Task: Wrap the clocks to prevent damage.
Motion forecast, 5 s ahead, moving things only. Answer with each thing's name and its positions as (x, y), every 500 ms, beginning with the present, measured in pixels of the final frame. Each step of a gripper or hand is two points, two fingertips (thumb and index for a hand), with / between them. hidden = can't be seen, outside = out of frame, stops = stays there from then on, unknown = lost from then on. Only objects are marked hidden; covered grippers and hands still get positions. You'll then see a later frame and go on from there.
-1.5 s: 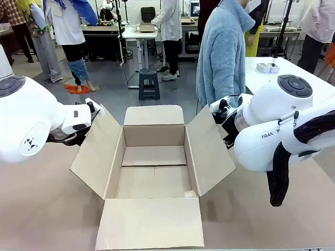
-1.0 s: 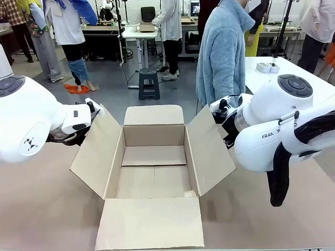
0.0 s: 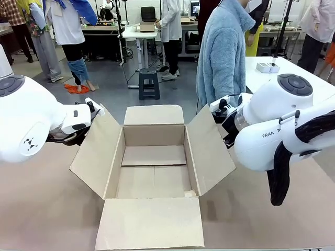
small white clock: (263, 67) (263, 67) (263, 67) hidden hidden hidden hidden hidden (286, 82) stops
small white clock: (273, 67) (273, 67) (273, 67) hidden hidden hidden hidden hidden (296, 82) stops
hand on the left: outside outside (253, 87)/(251, 93) outside outside outside outside outside (303, 84)/(306, 87) (315, 87)/(318, 90) (327, 89)/(330, 93)
robot's left gripper: (102, 155)/(85, 145) (126, 130)/(106, 117) (130, 102)/(108, 87) (131, 104)/(109, 89) (132, 103)/(111, 89) (126, 62)/(116, 49) (78, 71)/(73, 58) (76, 73)/(72, 60) (67, 76)/(68, 68) (72, 75)/(72, 70) (71, 78)/(71, 74)
robot's right gripper: (231, 139)/(214, 153) (245, 104)/(224, 118) (245, 76)/(221, 92) (246, 77)/(222, 93) (246, 77)/(222, 93) (240, 40)/(220, 56) (254, 58)/(239, 69) (256, 56)/(243, 66) (266, 61)/(258, 66) (259, 61)/(255, 63) (258, 66)/(257, 67)

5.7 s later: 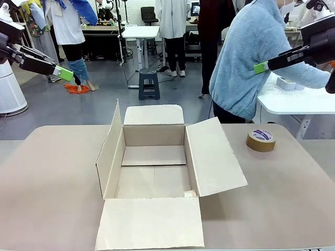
hand on the left: outside outside (313, 83)/(316, 88) (312, 92)/(316, 96) (303, 93)/(307, 97) (292, 92)/(294, 97) outside outside outside outside outside
robot's left gripper: (72, 77)/(72, 77) (72, 77)/(72, 77) (86, 82)/(86, 82) (136, 105)/(136, 105) (134, 111)/(134, 111) (132, 115)/(132, 115) (131, 135)/(131, 135) (107, 139)/(107, 139) (100, 143)/(100, 143) (94, 141)/(94, 141) (91, 148)/(91, 148)
robot's right gripper: (255, 69)/(255, 69) (255, 69)/(255, 70) (239, 73)/(239, 73) (202, 105)/(202, 105) (214, 110)/(213, 111) (213, 111)/(213, 111) (210, 128)/(209, 128) (212, 128)/(211, 128) (215, 131)/(215, 131) (221, 140)/(220, 140) (221, 150)/(220, 150)

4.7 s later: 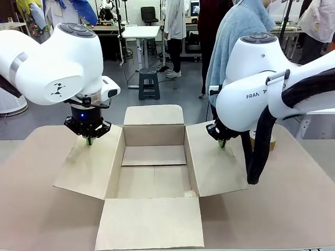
hand on the left: outside outside outside (303, 81)/(307, 82) outside outside outside outside (290, 73)/(295, 75) (290, 75)/(296, 77) (291, 77)/(297, 79)
hand on the right: outside outside outside (273, 61)/(277, 60) outside (288, 80)/(298, 79) (290, 82)/(301, 80) outside outside outside outside
robot's left gripper: (91, 143)/(91, 143) (91, 154)/(91, 154) (93, 166)/(93, 166) (95, 167)/(95, 167) stops
robot's right gripper: (221, 145)/(221, 145) (221, 152)/(221, 152) (225, 157)/(224, 157) stops

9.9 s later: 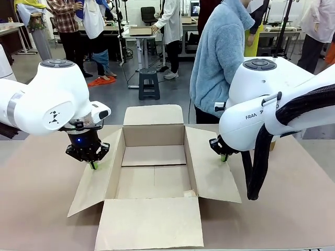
bubble wrap bundle: hidden hidden hidden hidden (225, 89) (197, 84) (163, 89) (154, 150) (154, 166) stops
hand on the left: outside outside outside (236, 85)/(238, 90) (215, 83)/(217, 93) (180, 78)/(179, 89) (146, 80)/(142, 92) (143, 134)/(133, 146) (142, 138)/(132, 151) (132, 133)/(125, 143) (119, 129)/(117, 135)
hand on the right: outside outside outside (233, 77)/(238, 80) (222, 79)/(232, 82) (205, 78)/(211, 85) (182, 81)/(186, 92) (164, 131)/(176, 142) (160, 130)/(167, 142) (172, 126)/(177, 136) (189, 125)/(192, 132)
robot's left gripper: (95, 167)/(95, 167) (95, 167)/(95, 167) (95, 167)/(95, 167) (95, 167)/(95, 167) (95, 167)/(95, 167) (95, 166)/(95, 166) (95, 166)/(95, 166) (95, 166)/(95, 166) (95, 166)/(95, 166) (95, 166)/(95, 166) (88, 149)/(88, 149)
robot's right gripper: (223, 158)/(223, 158) (223, 158)/(223, 158) (223, 158)/(223, 158) (223, 158)/(223, 158) (223, 158)/(223, 158) (224, 157)/(223, 157) (224, 157)/(223, 157) (224, 157)/(223, 157) (224, 157)/(223, 157) (224, 157)/(223, 157) (237, 149)/(237, 149)

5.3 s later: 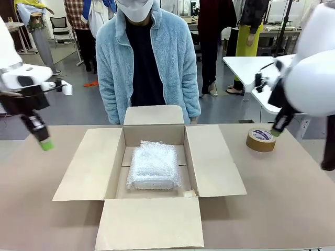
hand on the left: outside outside outside outside (125, 121)/(123, 129) (133, 103)/(132, 110) (122, 155)/(115, 166) (106, 193)/(102, 212) (113, 165)/(109, 178) (120, 136)/(116, 144) (126, 113)/(121, 116)
hand on the right: (191, 125)/(193, 132) (187, 123)/(189, 130) (180, 114)/(183, 122) (172, 110)/(174, 119) (162, 122)/(164, 129) (157, 130)/(163, 141) (155, 131)/(165, 144) (155, 131)/(165, 145) (157, 138)/(170, 153) (159, 144)/(175, 160) (161, 149)/(180, 166)
robot's left gripper: (55, 149)/(55, 149) (41, 149)/(41, 149) (34, 145)/(34, 145) (48, 140)/(48, 140) (46, 139)/(46, 139) (43, 139)/(43, 139) stops
robot's right gripper: (272, 134)/(272, 134) (282, 131)/(282, 132) (268, 123)/(268, 123) (268, 129)/(268, 130) (281, 146)/(281, 146) (287, 147)/(287, 147) stops

